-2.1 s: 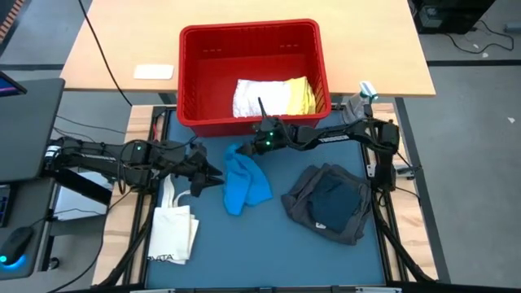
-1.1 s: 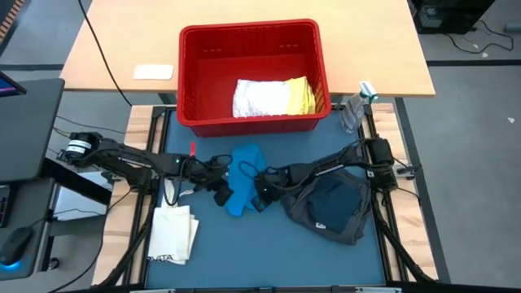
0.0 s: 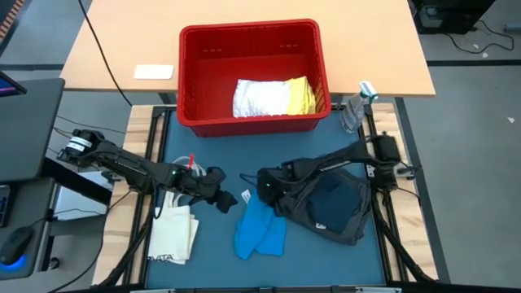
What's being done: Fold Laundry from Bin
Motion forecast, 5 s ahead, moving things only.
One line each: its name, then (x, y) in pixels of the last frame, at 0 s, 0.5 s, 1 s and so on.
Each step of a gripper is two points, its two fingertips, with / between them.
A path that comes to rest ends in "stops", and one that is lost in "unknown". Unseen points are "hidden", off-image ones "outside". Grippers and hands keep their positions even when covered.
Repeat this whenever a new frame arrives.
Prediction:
bright blue cloth: (260, 225) (248, 176) (248, 176) (248, 176) (249, 176) (249, 177) (250, 177) (253, 177) (254, 178) stops
robot's left gripper: (231, 198)/(238, 203) (227, 195)/(233, 201) (228, 177)/(232, 188) (228, 177)/(230, 180) (234, 178)/(234, 178) (242, 174)/(243, 174) (236, 176)/(236, 176) (234, 172)/(234, 172) (238, 165)/(238, 165) (235, 162)/(235, 162) (250, 180)/(250, 181)
robot's right gripper: (267, 206)/(265, 199) (261, 163)/(264, 159) (277, 177)/(277, 171) (274, 171)/(272, 165) (271, 171)/(268, 163) (268, 170)/(266, 163) (272, 169)/(272, 169) (274, 171)/(272, 166) (272, 177)/(270, 166) (272, 159)/(272, 158) (285, 157)/(285, 156)

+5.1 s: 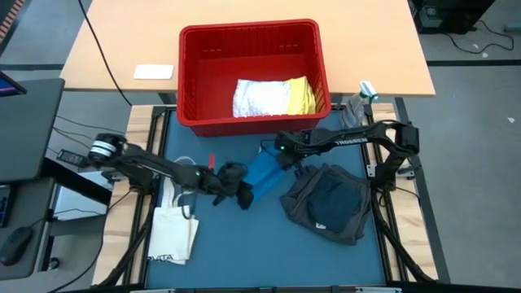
bright blue cloth: (258, 177) (260, 176) (256, 181) (257, 207) (257, 207) (257, 207) (257, 205) (257, 200) (257, 193) (260, 139) (247, 179)
robot's left gripper: (252, 186)/(253, 187) (254, 191)/(258, 195) (231, 189)/(237, 193) (249, 219)/(254, 221) (251, 176)/(257, 181) (253, 176)/(259, 185) (262, 178)/(266, 183) (262, 174)/(264, 175) (263, 166)/(264, 167) (256, 136)/(256, 138) (242, 201)/(242, 203)
robot's right gripper: (286, 159)/(285, 158) (280, 167)/(279, 157) (268, 182)/(271, 177) (268, 197)/(271, 192) (266, 181)/(275, 177) (272, 178)/(286, 176) (272, 176)/(283, 176) (271, 181)/(280, 181) (268, 171)/(269, 171) (266, 138)/(267, 136) (255, 211)/(255, 209)

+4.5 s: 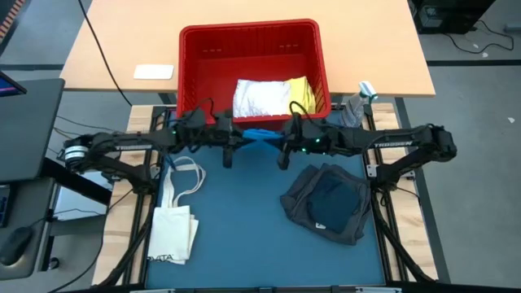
bright blue cloth: (260, 139) (247, 179) (240, 190) (237, 182) (235, 179) (234, 181) (235, 181) (245, 182) (288, 183) (330, 164) (329, 182)
robot's left gripper: (256, 136)/(256, 138) (242, 201)/(242, 203) (239, 189)/(239, 190) (232, 175)/(234, 177) (221, 168)/(229, 174) (215, 174)/(225, 180) (224, 174)/(234, 179) (230, 173)/(239, 178) (246, 151)/(252, 159) (255, 144)/(261, 153) (255, 154)/(262, 162)
robot's right gripper: (266, 138)/(267, 136) (255, 211)/(255, 209) (251, 190)/(252, 189) (249, 179)/(256, 175) (249, 174)/(259, 172) (248, 174)/(258, 173) (241, 181)/(248, 180) (247, 180)/(248, 180) (289, 180)/(289, 180) (334, 162)/(334, 162) (329, 204)/(330, 205)

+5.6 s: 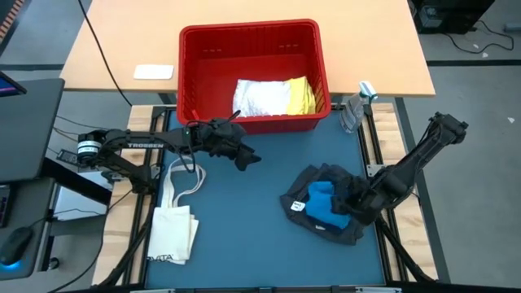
white garment: (262, 98) (262, 98) (262, 98) (262, 98) (262, 98) (262, 98) (262, 98) (262, 98) (261, 98) (261, 87) (260, 73)
robot's left gripper: (255, 151)/(261, 159) (254, 155)/(260, 161) (253, 148)/(260, 154) (252, 130)/(260, 136) (250, 121)/(259, 127) (246, 109)/(255, 115) (236, 92)/(246, 96) (237, 82)/(248, 84) (236, 98)/(247, 100) (250, 95)/(251, 95) (257, 41)/(257, 41)
robot's right gripper: (332, 212)/(341, 212) (334, 200)/(340, 202) (327, 204)/(329, 204) (327, 191)/(327, 191) (330, 188)/(331, 188) (326, 200)/(326, 199) (316, 172)/(319, 170) (312, 145)/(314, 146) (312, 133)/(314, 134) stops

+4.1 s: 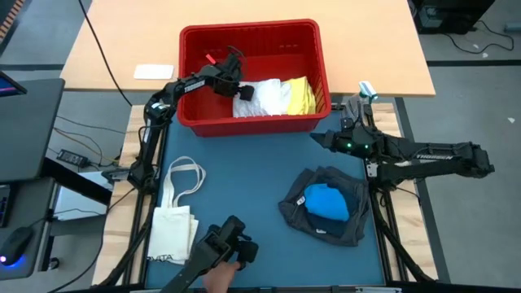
white garment: (261, 98) (260, 84) (260, 70) (259, 70) (254, 137) (241, 188) (234, 202) (233, 200) (231, 199) (245, 163) (251, 167)
robot's left gripper: (237, 99)/(247, 101) (250, 89)/(251, 89) (255, 31)/(255, 31) (251, 49)/(252, 50) (257, 131)/(257, 131) (238, 185)/(238, 186) (221, 191)/(226, 194) (221, 179)/(227, 183) (220, 168)/(227, 173) (230, 158)/(232, 159) (227, 173)/(226, 176)
robot's right gripper: (310, 134)/(313, 135) (310, 132)/(313, 133) (309, 134)/(312, 133) (309, 138)/(311, 137) (308, 143)/(309, 143) (299, 156)/(301, 157) (272, 186)/(276, 185) (261, 194)/(268, 193) (251, 191)/(253, 191) (254, 158)/(254, 157) (272, 235)/(272, 231)

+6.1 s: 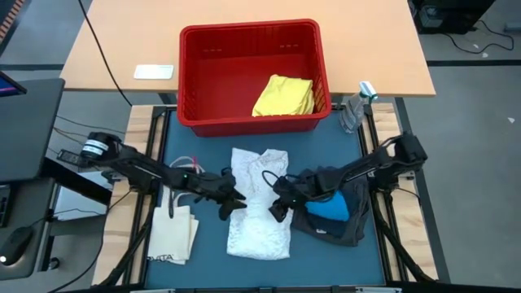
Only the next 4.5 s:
robot's left gripper: (246, 199)/(247, 206) (243, 223)/(243, 223) (249, 193)/(250, 197) (236, 168)/(239, 171) (227, 165)/(231, 167) (238, 156)/(239, 157) (245, 175)/(246, 176) (240, 176)/(241, 177) (239, 164)/(240, 166) (230, 215)/(227, 226)
robot's right gripper: (269, 210)/(275, 203) (266, 222)/(267, 222) (259, 196)/(264, 193) (277, 171)/(282, 169) (262, 172)/(266, 171) (278, 163)/(281, 160) (269, 189)/(271, 185) (277, 178)/(280, 175) (271, 195)/(269, 188) (276, 239)/(272, 228)

